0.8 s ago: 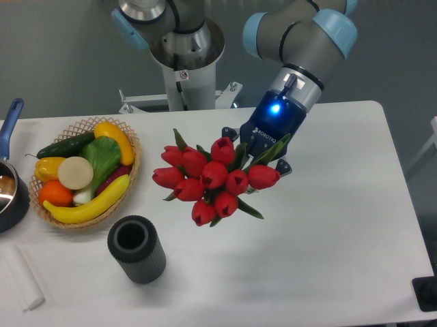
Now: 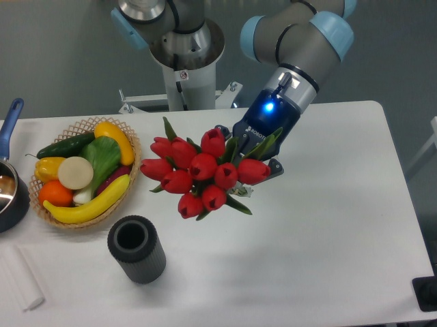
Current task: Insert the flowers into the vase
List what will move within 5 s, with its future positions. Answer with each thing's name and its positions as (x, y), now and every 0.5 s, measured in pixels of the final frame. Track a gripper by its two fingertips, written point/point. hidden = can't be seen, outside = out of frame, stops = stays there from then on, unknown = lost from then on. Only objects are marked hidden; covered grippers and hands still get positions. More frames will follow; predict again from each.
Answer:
red tulip bouquet: (206, 171) (154, 169) (109, 161) (94, 167) (84, 175) (93, 189) (106, 206) (113, 213) (118, 218) (131, 215) (139, 214)
gripper: (222, 197)/(215, 193) (182, 201)/(177, 196) (125, 203)/(121, 196) (87, 205)/(84, 198) (91, 216)/(88, 208) (99, 221)/(96, 214) (109, 232)/(106, 226) (115, 238)/(112, 231) (122, 243)/(119, 235) (126, 249)/(118, 230) (135, 254)/(120, 219)

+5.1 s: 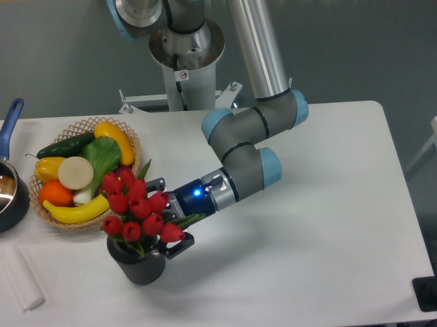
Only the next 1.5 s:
gripper: (139, 255)/(121, 216) (146, 253)/(128, 216) (165, 251)/(144, 216) (230, 232)/(202, 204)

